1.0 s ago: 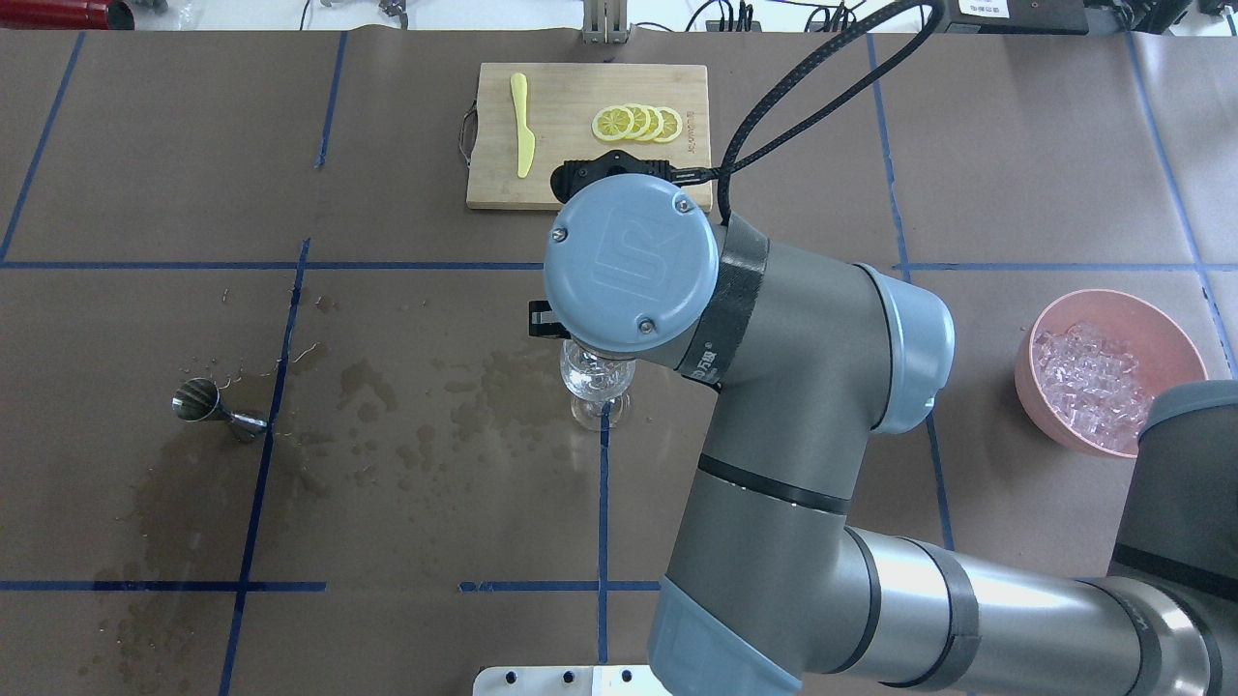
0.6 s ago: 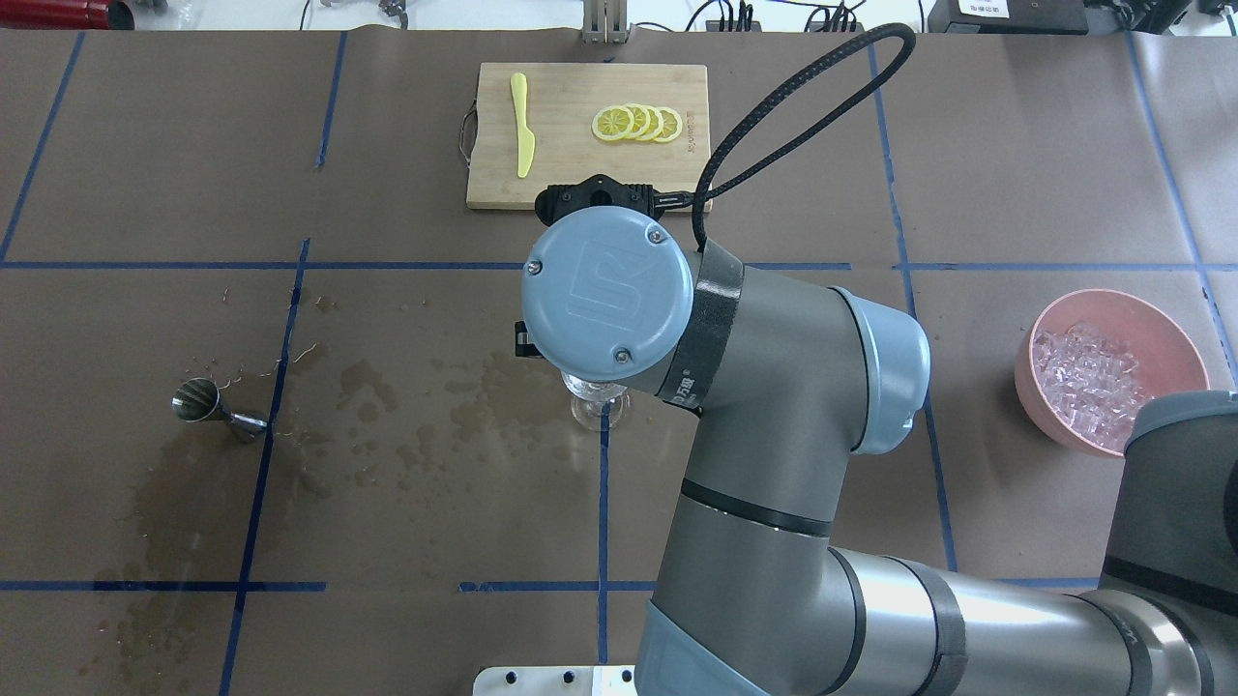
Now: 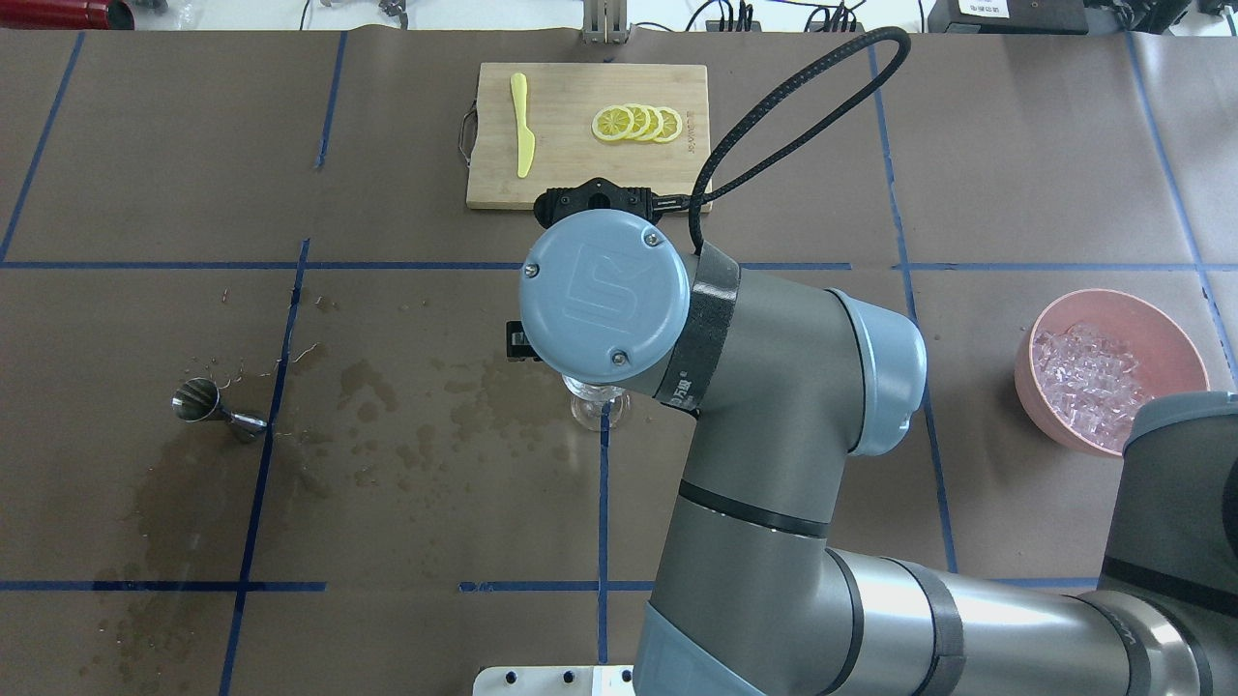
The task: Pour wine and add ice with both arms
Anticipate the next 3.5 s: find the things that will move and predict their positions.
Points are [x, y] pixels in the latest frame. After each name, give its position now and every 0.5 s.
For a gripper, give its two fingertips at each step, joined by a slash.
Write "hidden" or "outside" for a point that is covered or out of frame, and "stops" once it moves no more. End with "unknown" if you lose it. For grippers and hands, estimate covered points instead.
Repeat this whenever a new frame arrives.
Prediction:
robot's right gripper: [555, 350]/[642, 348] [560, 337]/[654, 336] [676, 292]/[771, 285] [869, 241]/[962, 220] [1119, 229]/[1206, 195] outside outside outside

